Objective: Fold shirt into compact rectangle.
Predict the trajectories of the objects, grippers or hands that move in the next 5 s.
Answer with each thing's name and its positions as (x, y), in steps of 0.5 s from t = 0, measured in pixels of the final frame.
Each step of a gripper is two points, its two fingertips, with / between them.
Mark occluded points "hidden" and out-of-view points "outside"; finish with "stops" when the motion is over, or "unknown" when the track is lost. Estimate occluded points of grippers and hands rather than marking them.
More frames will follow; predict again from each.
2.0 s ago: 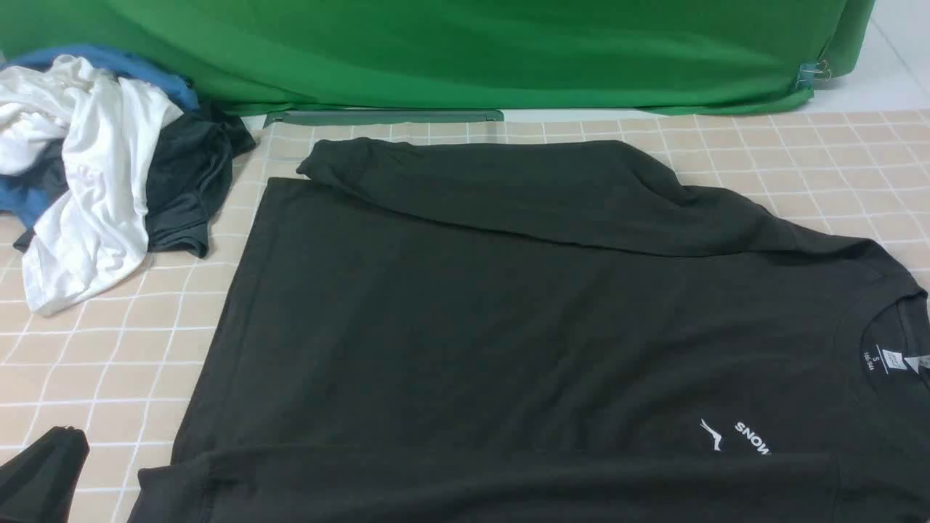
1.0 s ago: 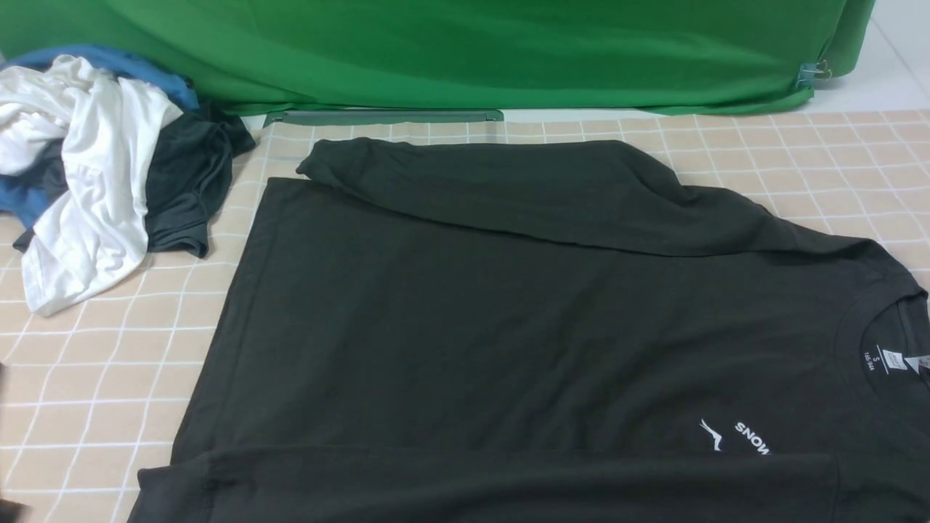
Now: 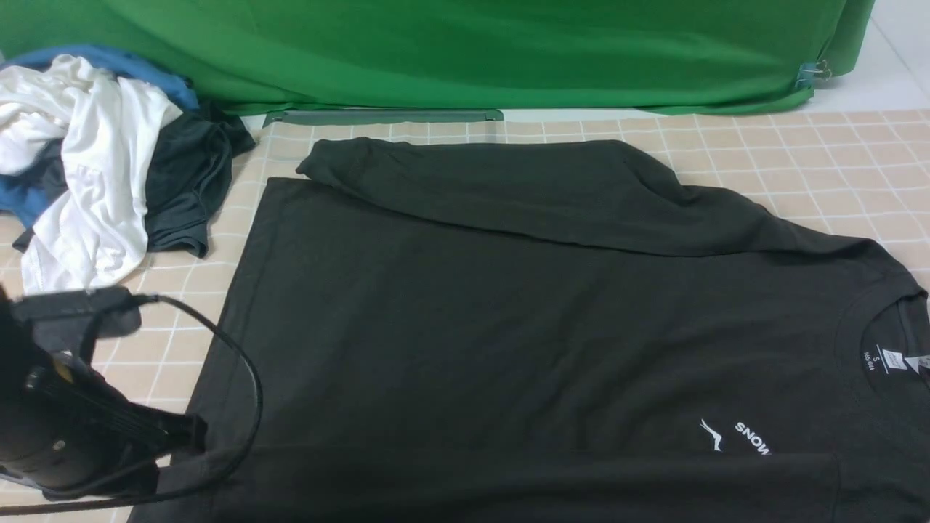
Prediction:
dark long-sleeve shirt: (545, 356) (545, 356) (545, 356) (535, 353) (525, 349) (526, 349) (529, 350) (529, 350) (529, 350) (527, 355) (524, 362)
robot's left gripper: (145, 478)/(148, 478) (136, 466)/(174, 465) (153, 490)/(185, 489) (137, 490)/(142, 490) (167, 238)/(171, 238) (215, 177)/(219, 177) (217, 190)/(252, 190) (269, 152)/(313, 149) (308, 174)/(327, 171) (281, 121)/(284, 121) (229, 247)/(233, 247)
robot's right gripper: outside outside outside (929, 275)/outside outside stops

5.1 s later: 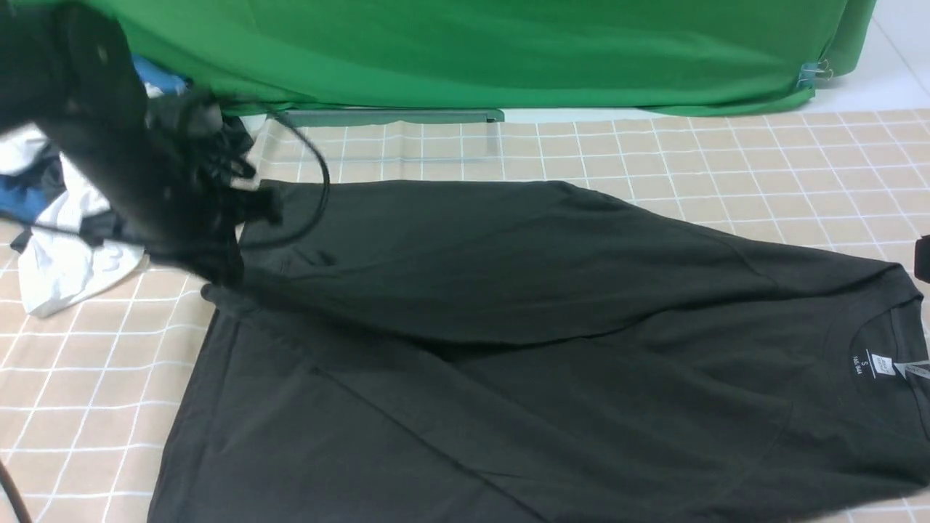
dark long-sleeve shirt: (523, 363) (523, 363) (523, 363) (522, 365) (516, 368) (528, 345) (554, 304) (554, 268) (555, 264) stops
robot's left gripper: (230, 274)/(235, 273) (160, 388)/(223, 387) outside (174, 516)/(179, 516) (140, 493)/(145, 493) (141, 467)/(147, 466) (184, 269)/(189, 268) (251, 183)/(254, 182) (244, 174)/(260, 169) (325, 185)/(331, 184) (389, 242)/(391, 242)
robot's right gripper: (925, 257)/outside (887, 295)/(898, 293) (840, 324)/(849, 321) (795, 433)/(807, 421) outside outside (713, 344)/(719, 337) (668, 180)/(674, 175) (614, 187)/(628, 175) (655, 128)/(659, 125) (646, 132)/(649, 130)

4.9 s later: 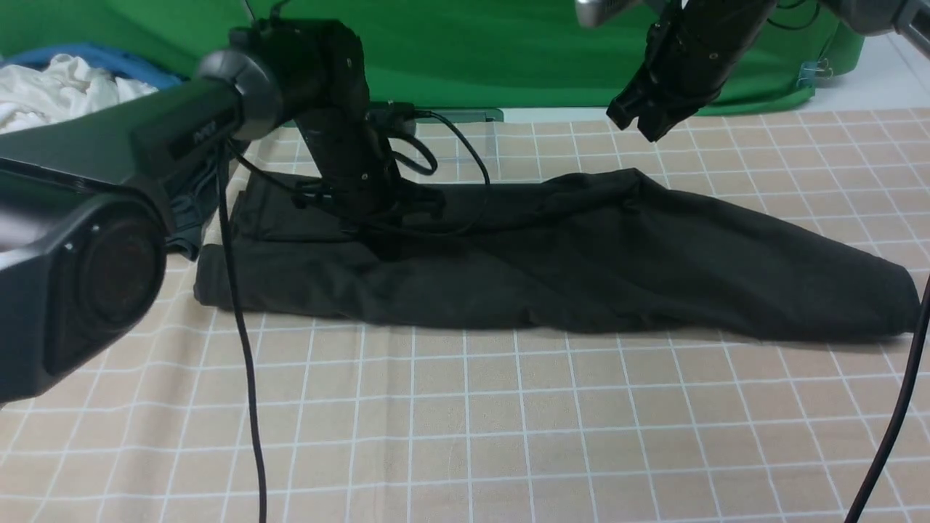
dark long-sleeve shirt: (555, 261) (552, 259) (552, 259) (552, 257) (552, 256) (547, 258) (535, 265) (523, 271) (516, 275) (516, 273) (497, 368)
robot's left gripper: (393, 251)/(394, 251) (348, 127)/(349, 127) (277, 152)/(278, 152) (331, 212)/(333, 212) (261, 130)/(262, 130) (217, 212)/(226, 211) (246, 260)/(274, 257) (233, 259)/(236, 259) (214, 288)/(216, 288) (210, 281)/(213, 281) (150, 381)/(152, 381)
robot's right gripper: (647, 132)/(650, 130) (635, 133)/(638, 131) (666, 122)/(670, 120) (662, 123)/(666, 122) (663, 126)/(667, 124) (683, 100)/(687, 98) (683, 104)/(686, 102) (715, 180)/(719, 179) (870, 267)/outside (863, 310)/(872, 310) outside

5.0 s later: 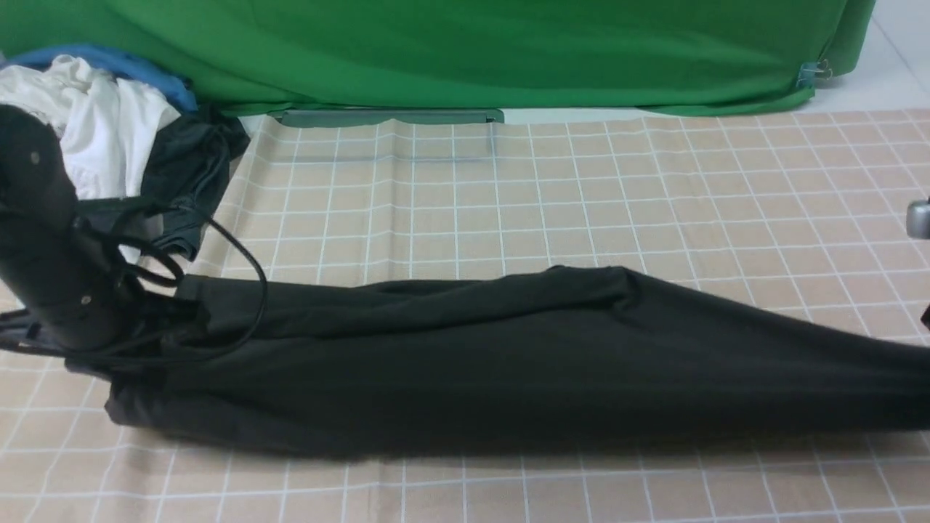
dark long-sleeve shirt: (497, 368) (491, 400) (491, 400) (489, 382) (488, 370) (488, 370) (477, 363) (477, 363) (477, 363) (477, 369) (477, 376)
robot's left gripper: (150, 381)/(152, 381) (96, 403)/(131, 403) (309, 365)/(312, 365) (345, 312)/(347, 312) (319, 233)/(321, 234) (279, 298)/(280, 299) (200, 225)/(202, 225) (142, 336)/(147, 335) (138, 350)/(200, 351) (160, 371)/(163, 372) (123, 422)/(125, 421)
robot's right gripper: outside outside (862, 289)/(866, 288) (851, 285)/(859, 282) (857, 284)/(867, 281) (860, 273)/(873, 269) (856, 281)/(871, 277) (856, 295)/(871, 290) (819, 284)/(834, 279) (816, 277)/(830, 272) (812, 275)/(827, 270)

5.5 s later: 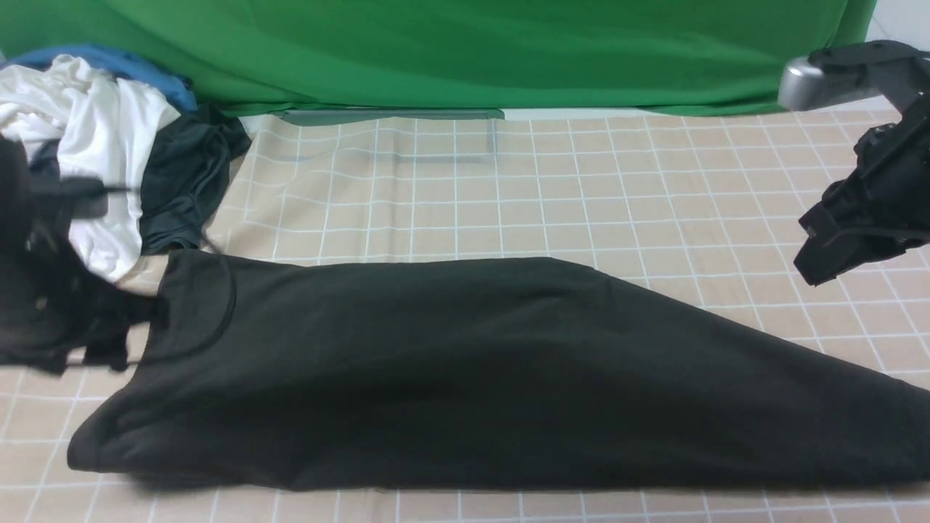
dark long-sleeve shirt: (477, 382) (477, 382) (477, 382) (481, 382) (501, 383) (539, 384) (534, 383) (491, 382) (448, 381) (434, 386) (434, 386)
robot's left gripper: (62, 375)/(115, 375) (254, 391)/(256, 391) (229, 381)/(231, 381) (201, 384)/(204, 384) (202, 392)/(204, 392) (253, 373)/(255, 373) (286, 481)/(288, 481) (146, 352)/(149, 352) (106, 336)/(108, 335) (119, 330)/(122, 329) (215, 300)/(218, 299)
robot's right gripper: (803, 273)/(817, 268) (629, 302)/(632, 300) (742, 304)/(746, 302) (876, 393)/outside (863, 423)/(881, 423) outside outside (798, 231)/(814, 231) (397, 275)/(412, 272) (259, 308)/(317, 296) (452, 262)/(456, 260)

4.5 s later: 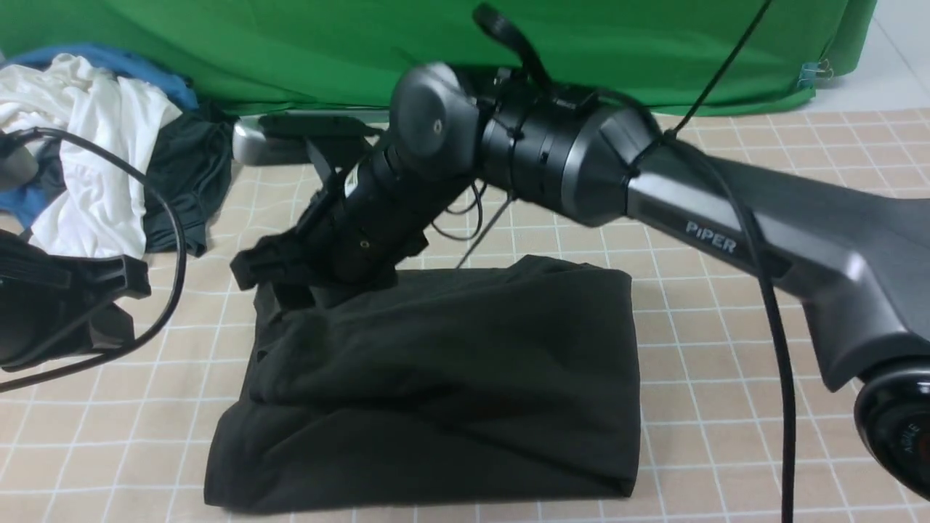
dark long-sleeve shirt: (434, 386) (434, 386) (423, 386) (411, 386) stops
robot's left gripper: (119, 330)/(122, 329) (215, 300)/(218, 299) (361, 360)/(363, 360) (289, 350)/(291, 350) (230, 305)/(235, 304) (246, 362)/(291, 351) (253, 300)/(257, 299) (240, 284)/(254, 281) (312, 292)/(320, 292) (323, 401)/(325, 401) (286, 337)/(288, 337)
robot's right gripper: (259, 308)/(317, 296) (452, 262)/(456, 260) (487, 376)/(491, 374) (535, 449)/(538, 447) (587, 340)/(591, 337) (598, 327)/(602, 325) (605, 328)/(609, 326) (602, 332)/(608, 329) (617, 322)/(622, 318) (626, 301)/(649, 294) (562, 336)/(618, 324)

